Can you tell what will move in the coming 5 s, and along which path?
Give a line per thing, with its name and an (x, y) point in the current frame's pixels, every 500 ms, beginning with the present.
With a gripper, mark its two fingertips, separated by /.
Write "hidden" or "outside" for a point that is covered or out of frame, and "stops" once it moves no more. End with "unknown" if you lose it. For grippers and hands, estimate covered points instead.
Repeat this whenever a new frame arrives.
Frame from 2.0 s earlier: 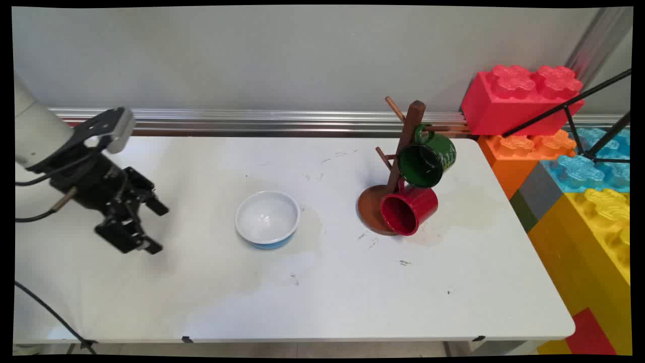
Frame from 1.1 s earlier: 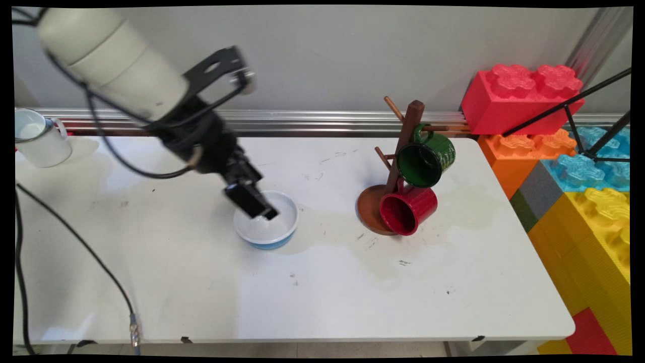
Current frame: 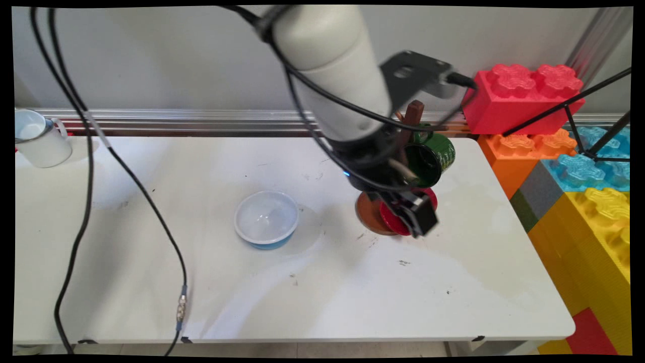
robot gripper: (421, 231)/(377, 201) (466, 249)/(410, 217) (487, 249)/(426, 219) (483, 244)/(424, 218) (472, 231)/(415, 206) (467, 208)/(411, 186) (463, 190)/(409, 171) (460, 179)/(408, 161) (459, 174)/(407, 155) stops

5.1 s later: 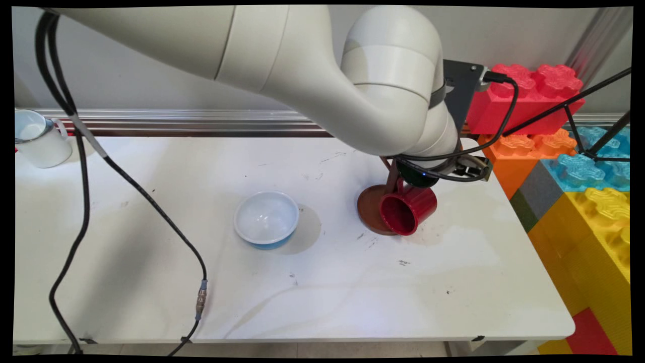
green mug: (426, 158) (426, 158) (426, 158) (423, 158) (429, 157) (437, 155) (447, 155) (461, 160) (468, 165) (456, 172) (422, 177)
robot gripper: (459, 171)/(408, 150) (454, 170)/(408, 150) (449, 170)/(407, 149) (443, 170)/(410, 149) (449, 169)/(417, 148) (458, 167)/(425, 145) (468, 168)/(435, 146) (483, 173)/(448, 151) (490, 181)/(456, 157) (477, 191)/(448, 164) (439, 196)/(418, 168)

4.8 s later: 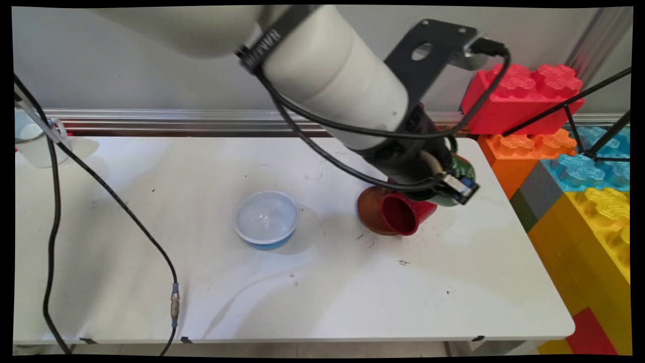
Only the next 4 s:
green mug: (444, 176) (389, 178) (344, 185) (319, 200) (311, 222) (307, 244) (301, 260) (297, 263) (294, 266)
robot gripper: (464, 196)/(438, 168) (402, 197)/(388, 168) (349, 206)/(344, 175) (320, 224)/(319, 191) (314, 247)/(309, 213) (318, 269)/(302, 236) (312, 284)/(297, 252) (309, 287)/(293, 255) (306, 290)/(290, 258)

